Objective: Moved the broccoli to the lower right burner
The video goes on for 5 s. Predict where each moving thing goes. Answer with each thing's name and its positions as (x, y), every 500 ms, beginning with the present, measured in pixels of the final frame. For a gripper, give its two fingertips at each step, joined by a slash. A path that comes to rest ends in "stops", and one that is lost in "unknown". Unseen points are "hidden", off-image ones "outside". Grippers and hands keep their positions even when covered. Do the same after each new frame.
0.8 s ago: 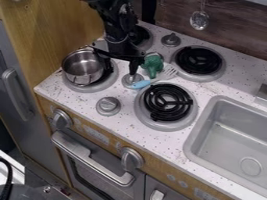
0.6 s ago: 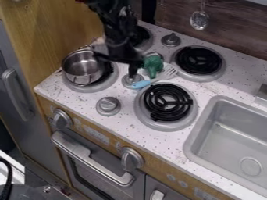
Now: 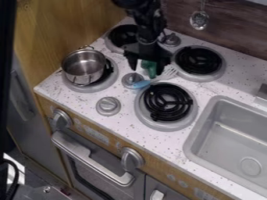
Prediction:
green toy broccoli: (152, 66) (152, 66) (153, 66) (151, 66) (151, 66) (155, 66) (155, 66) (155, 66) (155, 65) (157, 63) (158, 61)
black robot gripper: (134, 70)/(159, 75) (141, 65)/(165, 69) (143, 61)/(166, 65) (141, 62)/(165, 66) (140, 62)/(164, 67) (143, 55)/(161, 60) (139, 65)/(160, 70) (135, 76)/(158, 80) (137, 76)/(161, 81) (144, 73)/(162, 77) (150, 71)/(162, 75)

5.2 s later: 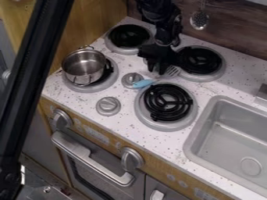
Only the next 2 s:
green toy broccoli: (158, 61) (150, 61) hidden hidden hidden
black robot gripper: (151, 71)/(161, 75) (142, 76)/(154, 79) (147, 104)/(160, 107) (150, 103)/(162, 106) (152, 102)/(164, 105)

